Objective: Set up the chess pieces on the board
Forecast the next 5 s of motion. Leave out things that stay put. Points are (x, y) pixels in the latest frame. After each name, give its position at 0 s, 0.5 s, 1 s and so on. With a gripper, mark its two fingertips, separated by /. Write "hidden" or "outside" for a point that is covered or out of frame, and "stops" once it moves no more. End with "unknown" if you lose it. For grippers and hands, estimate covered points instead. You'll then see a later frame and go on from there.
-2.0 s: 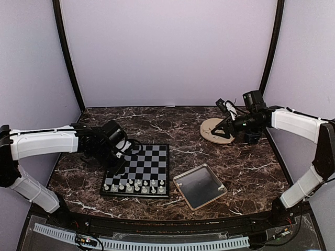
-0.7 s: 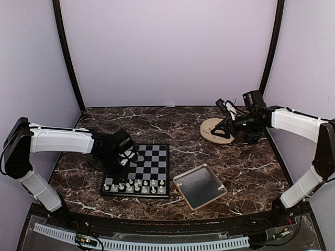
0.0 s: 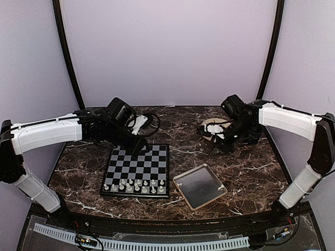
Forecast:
white chess pawn: (221, 187) hidden hidden hidden hidden hidden hidden (157, 165) (158, 168) stops
robot's left gripper: (143, 146)/(149, 150) (146, 147)/(152, 150) (146, 149)/(151, 152) (146, 148)/(152, 152) (146, 148)/(152, 152) (145, 149)/(151, 153) (137, 141)/(144, 144) (132, 137)/(139, 141) (134, 145)/(142, 149) (154, 158)/(158, 162) (157, 165)/(160, 168)
robot's right gripper: (210, 156)/(210, 149) (214, 189)/(211, 182) (218, 191)/(215, 185) (223, 191)/(221, 187) (218, 187)/(217, 185) (192, 173)/(192, 172) (161, 162)/(161, 160) (153, 165)/(154, 163) (155, 155)/(156, 151) (205, 135)/(208, 130) (216, 150)/(218, 145)

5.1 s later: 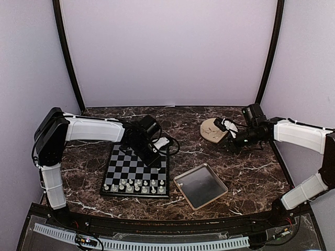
white chess pawn: (158, 168) (150, 167) (124, 166) (115, 177) (116, 181) stops
robot's left gripper: (157, 165)/(160, 167) (153, 165)/(154, 166) (122, 164)/(123, 164) (114, 174)/(116, 175) (115, 178)/(117, 179) (113, 178)/(118, 180) (113, 178)/(117, 180) (113, 173)/(119, 175) (159, 154)/(163, 157) (185, 174)/(187, 177) (181, 181)/(183, 184)
robot's right gripper: (216, 150)/(218, 144) (215, 149)/(218, 144) (214, 150)/(217, 145) (214, 150)/(217, 145) (214, 150)/(216, 145) (214, 151)/(216, 146) (214, 151)/(216, 146) (214, 152)/(216, 146) (215, 151)/(217, 146) (228, 137)/(232, 133) (228, 138)/(232, 134)

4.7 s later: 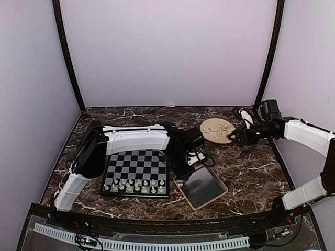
white chess pawn: (180, 185) (180, 186) hidden hidden hidden hidden (171, 162) (167, 162) (160, 163) (155, 163) (155, 163)
robot's left gripper: (184, 178)/(186, 181) (179, 182)/(182, 185) (182, 182)/(185, 186) (180, 187)/(182, 191) (179, 187)/(180, 189) (180, 187)/(182, 188) (182, 176)/(183, 177) (162, 156)/(163, 157) (155, 155)/(156, 156) (153, 158)/(157, 159) (154, 154)/(159, 157)
robot's right gripper: (228, 137)/(232, 133) (228, 138)/(232, 134) (228, 138)/(231, 134) (227, 138)/(231, 134) (227, 138)/(231, 134) (227, 138)/(231, 134) (228, 138)/(231, 134) (227, 142)/(230, 139) stops

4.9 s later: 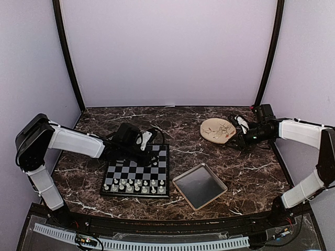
white chess pawn: (155, 163) (155, 163) (155, 163) (155, 163) hidden hidden (109, 179) stops
robot's left gripper: (153, 157)/(157, 159) (151, 159)/(156, 161) (153, 161)/(157, 163) (154, 162)/(157, 163) (152, 161)/(154, 162) (125, 166)/(127, 167) (109, 176)/(111, 177) (106, 178)/(108, 178) (108, 178)/(110, 179) (106, 179)/(110, 180) (108, 156)/(116, 158)
robot's right gripper: (226, 145)/(229, 141) (226, 145)/(229, 141) (225, 145)/(229, 141) (225, 145)/(229, 141) (225, 145)/(229, 141) (225, 145)/(228, 141) (225, 145)/(228, 141) (225, 144)/(228, 140) (225, 144)/(228, 140) (225, 144)/(228, 140) (228, 126)/(232, 122)

